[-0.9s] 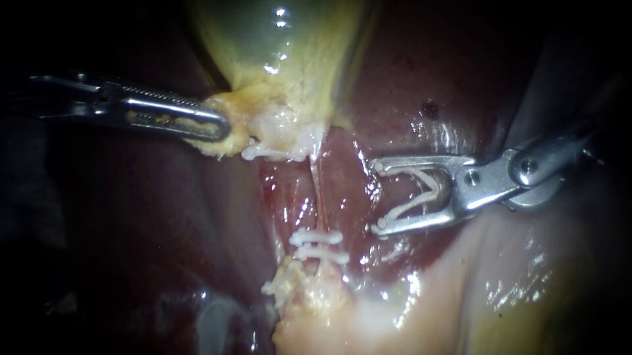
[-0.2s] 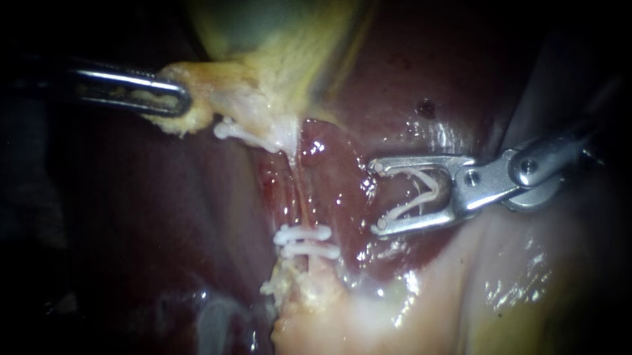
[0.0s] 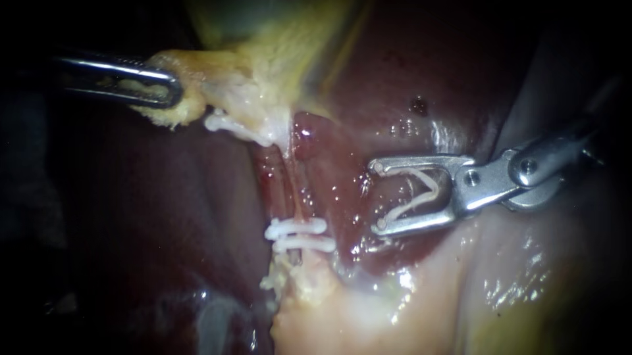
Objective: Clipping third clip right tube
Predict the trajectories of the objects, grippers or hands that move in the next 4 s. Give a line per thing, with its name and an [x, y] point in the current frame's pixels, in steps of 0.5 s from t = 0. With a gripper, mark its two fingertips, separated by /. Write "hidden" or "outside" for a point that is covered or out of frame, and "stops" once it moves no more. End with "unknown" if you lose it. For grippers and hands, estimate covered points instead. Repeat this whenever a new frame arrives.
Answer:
white surgical clip: [407, 194] [388, 187] [340, 173] [305, 176] [283, 178] [286, 178] [290, 178] [290, 175] [290, 171]
right gripper: [371, 164]/[374, 231] [354, 161]/[352, 223] [314, 149]/[303, 204] [282, 153]/[269, 207] [259, 157]/[247, 206] [257, 159]/[247, 206] [254, 160]/[248, 205] [254, 163]/[249, 194] [254, 167]/[251, 180]

